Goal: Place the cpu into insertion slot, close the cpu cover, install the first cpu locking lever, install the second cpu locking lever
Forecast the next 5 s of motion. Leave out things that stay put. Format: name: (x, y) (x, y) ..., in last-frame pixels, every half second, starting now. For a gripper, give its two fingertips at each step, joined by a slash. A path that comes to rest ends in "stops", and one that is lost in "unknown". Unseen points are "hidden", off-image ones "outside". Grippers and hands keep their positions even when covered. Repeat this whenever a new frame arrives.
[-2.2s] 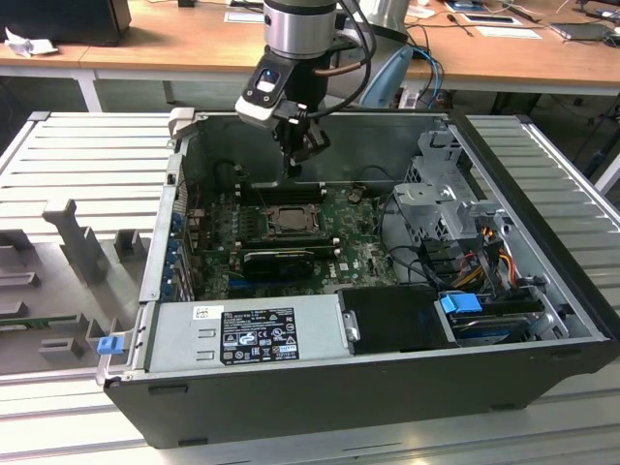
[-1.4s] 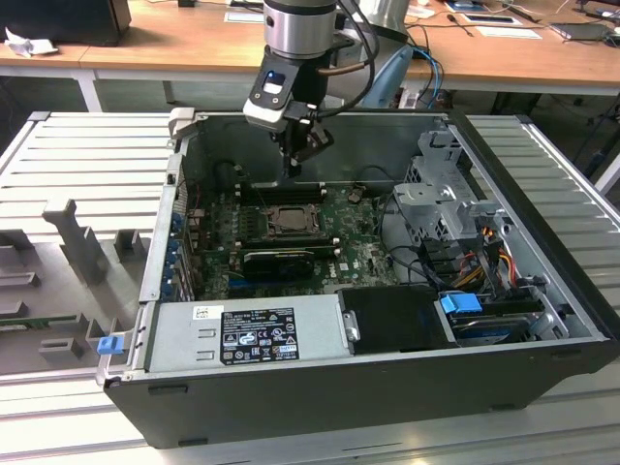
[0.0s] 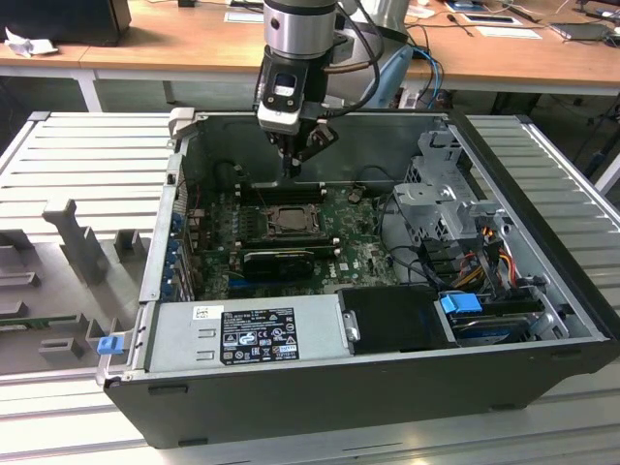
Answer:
gripper: (292, 177)/(291, 177) (291, 177)/(291, 177) (291, 177)/(291, 177) (291, 178)/(291, 178) (291, 178)/(290, 178) (291, 179)/(290, 179) (290, 179)/(290, 179) (290, 179)/(290, 179) (290, 179)/(290, 179) (287, 180)/(286, 180) (278, 183)/(278, 183)

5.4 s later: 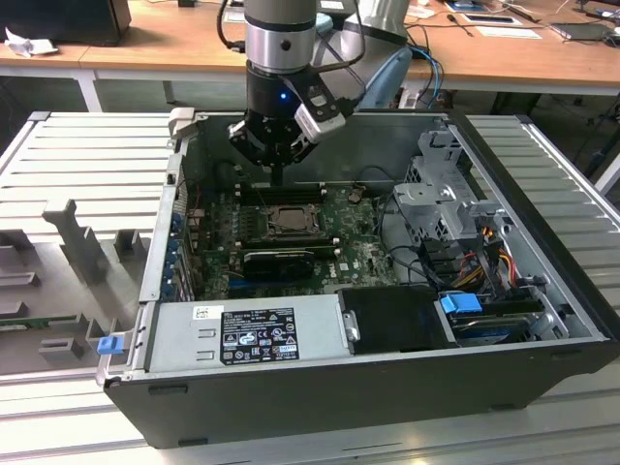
metal cpu locking lever: (258, 194) (258, 194) (258, 194) (258, 194) (258, 194) (259, 193) (263, 192) (268, 192) (273, 193) (278, 195) (282, 196)
gripper: (276, 187)/(275, 187) (257, 190)/(257, 190) (240, 192)/(240, 192) (237, 191)/(237, 191) (239, 190)/(239, 190) (241, 187)/(241, 187) (254, 184)/(253, 184) (268, 184)/(267, 184) (277, 185)/(277, 185) (278, 185)/(277, 185) (281, 189)/(281, 189)

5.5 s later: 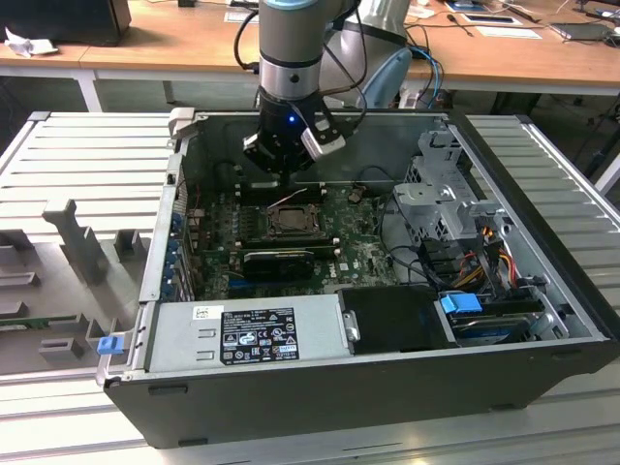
gripper: (285, 190)/(285, 190) (291, 191)/(291, 192) (295, 193)/(294, 193) (298, 196)/(297, 196) (299, 198)/(299, 198) stops

